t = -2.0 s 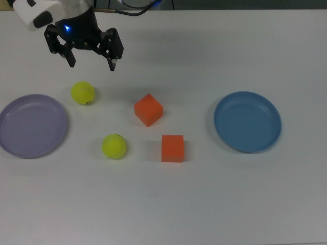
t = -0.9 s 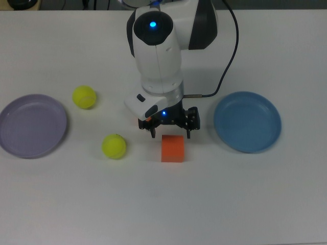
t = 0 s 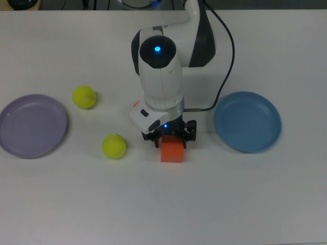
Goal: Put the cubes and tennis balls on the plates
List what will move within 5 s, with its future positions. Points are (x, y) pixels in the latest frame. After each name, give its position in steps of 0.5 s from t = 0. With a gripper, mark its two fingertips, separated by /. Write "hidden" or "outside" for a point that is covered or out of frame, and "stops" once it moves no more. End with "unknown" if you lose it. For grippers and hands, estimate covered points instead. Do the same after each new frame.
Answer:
orange cube: (172, 149) (197, 146) (251, 120) (259, 114) (247, 119) (245, 122) stops
orange cube: (149, 110) (149, 110) (149, 110) (149, 110) (149, 110) (149, 110) (149, 110) (149, 110) (149, 110) (151, 111) (156, 114)
gripper: (159, 146)/(186, 146) (185, 146)/(206, 145) (242, 119)/(263, 116) (250, 112)/(272, 109) (244, 111)/(275, 107) (180, 109)/(214, 111) (148, 110)/(178, 104) (134, 100)/(162, 89) (128, 104)/(155, 93) (132, 113)/(158, 102) (144, 114)/(162, 107)

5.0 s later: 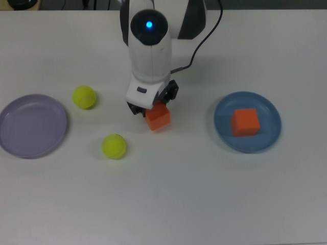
orange cube: (156, 114) (212, 103) (235, 99) (236, 105) (243, 106) (250, 109) (254, 112) (254, 114) stops
gripper: (145, 115)/(163, 107) (201, 103)/(222, 97) (225, 96)/(246, 93) (224, 103)/(244, 101) (231, 104)/(252, 102) (237, 106)/(258, 103) (242, 111)/(262, 107) (241, 110)/(267, 106) (238, 100)/(273, 97) (130, 82)/(167, 86) (81, 64)/(113, 68)

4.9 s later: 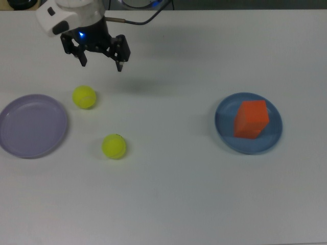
yellow tennis ball: (84, 97) (84, 97) (84, 97) (84, 97) (73, 100) (45, 106) (40, 125) (44, 133) stops
gripper: (87, 64)/(120, 69) (65, 69)/(94, 74) (67, 84)/(94, 89) (71, 92)/(97, 98) (73, 101)/(92, 106) (31, 105)/(49, 112) (35, 126)/(52, 135) (27, 116)/(54, 124) (88, 129)/(117, 133) (101, 139)/(129, 143) (105, 144)/(131, 148)

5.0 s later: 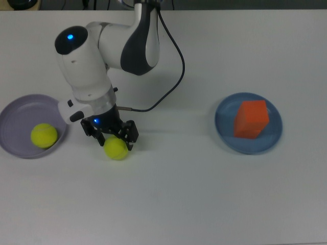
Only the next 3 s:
yellow tennis ball: (116, 148) (111, 149) (60, 120) (45, 113) (47, 111) stops
gripper: (105, 144)/(131, 148) (105, 149)/(125, 152) (51, 117)/(71, 124) (41, 112)/(59, 119) (28, 96)/(54, 105) (52, 66)/(85, 73) (68, 38)/(105, 43)

